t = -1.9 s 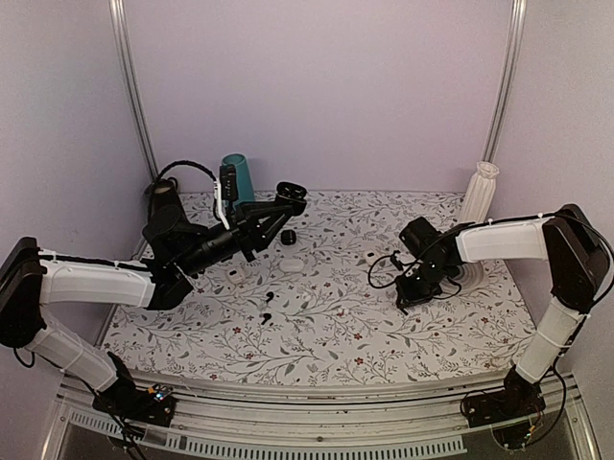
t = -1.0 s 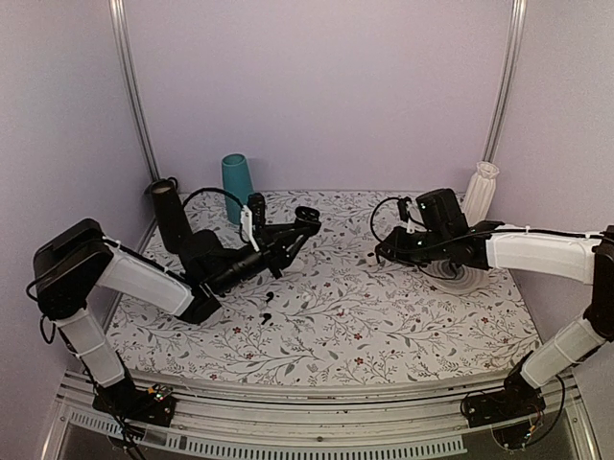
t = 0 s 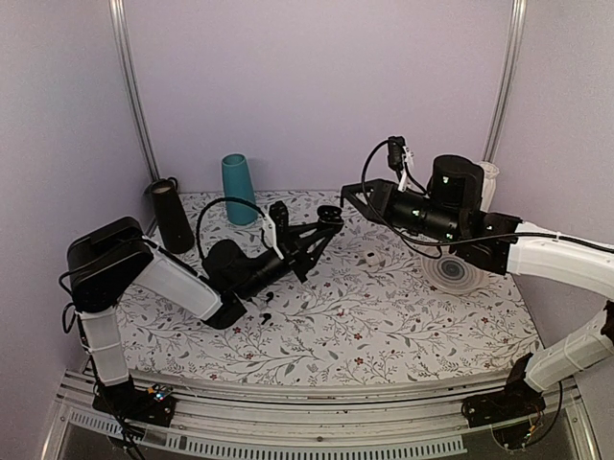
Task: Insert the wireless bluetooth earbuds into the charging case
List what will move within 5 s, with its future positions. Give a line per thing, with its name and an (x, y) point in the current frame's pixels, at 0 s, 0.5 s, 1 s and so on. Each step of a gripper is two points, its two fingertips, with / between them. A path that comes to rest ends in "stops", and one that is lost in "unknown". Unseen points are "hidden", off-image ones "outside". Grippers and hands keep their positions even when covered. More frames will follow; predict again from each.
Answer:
black oval charging case: (330, 218) (331, 217) (331, 216) (329, 215) (328, 214) (327, 213) (325, 213) (321, 209) (316, 205) stops
robot's left gripper: (327, 226)/(332, 231) (329, 225)/(334, 231) (328, 224)/(334, 230) (327, 222)/(332, 228) (328, 223)/(333, 230) (325, 221)/(331, 227) (323, 220)/(330, 226) (317, 215)/(324, 221) (315, 213)/(322, 218) (314, 214)/(321, 220) (314, 218)/(321, 224)
robot's right gripper: (344, 191)/(347, 192) (329, 197)/(333, 198) (327, 196)/(331, 197) (327, 200)/(331, 201) (326, 201)/(330, 202) (324, 202)/(328, 203) (322, 203)/(326, 204) (318, 205)/(322, 206) (315, 203)/(319, 205) (314, 205)/(322, 209) (316, 207)/(326, 211)

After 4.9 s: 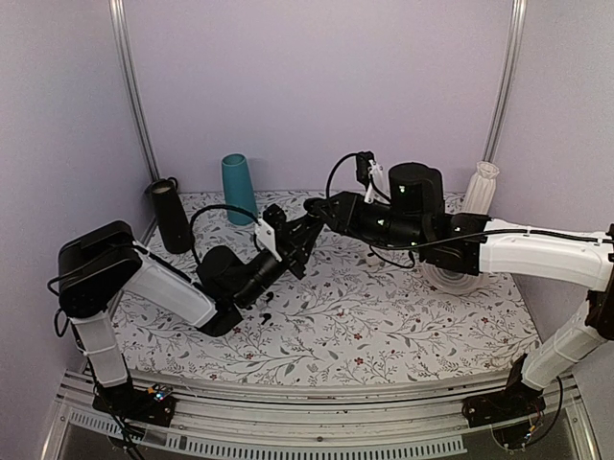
black oval charging case: (315, 210) (309, 204) (306, 206) (307, 214) (307, 217) (306, 216) (309, 211) (311, 209) (311, 207) (341, 209) (371, 221)
robot's left gripper: (314, 218)/(321, 224) (308, 216)/(314, 222) (304, 214)/(307, 221) (304, 221)/(304, 228) (304, 221)/(304, 227) (304, 220)/(304, 226) (308, 215)/(307, 220) (310, 214)/(309, 218) (314, 208)/(314, 221) (284, 201)/(304, 212) (238, 210)/(270, 214)
robot's right gripper: (315, 207)/(325, 211) (334, 194)/(347, 199) (348, 189)/(360, 192) (323, 210)/(331, 208) (321, 205)/(324, 200) (323, 206)/(325, 198) (320, 216)/(321, 209) (316, 217)/(317, 213) (316, 214)/(317, 210) (345, 210)/(348, 209) (378, 222)/(382, 224)

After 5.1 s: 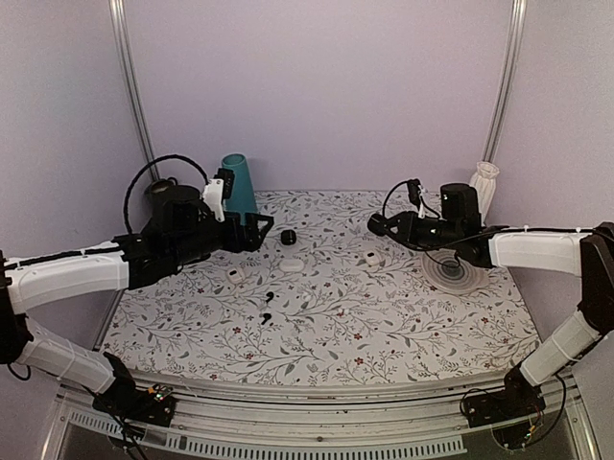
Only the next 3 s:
black oval charging case: (378, 224) (380, 226) (374, 218) (368, 229) (370, 236) stops
robot's left gripper: (241, 217)/(272, 220) (258, 217)/(286, 219) (257, 212)/(284, 215) (251, 212)/(278, 215) (253, 211)/(281, 214) (254, 202)/(283, 205) (243, 199)/(274, 200)
robot's right gripper: (379, 226)/(384, 228) (383, 221)/(388, 224) (375, 217)/(379, 221) (369, 228)/(373, 231) (369, 228)/(382, 236) (387, 202)/(410, 212) (422, 187)/(449, 193)

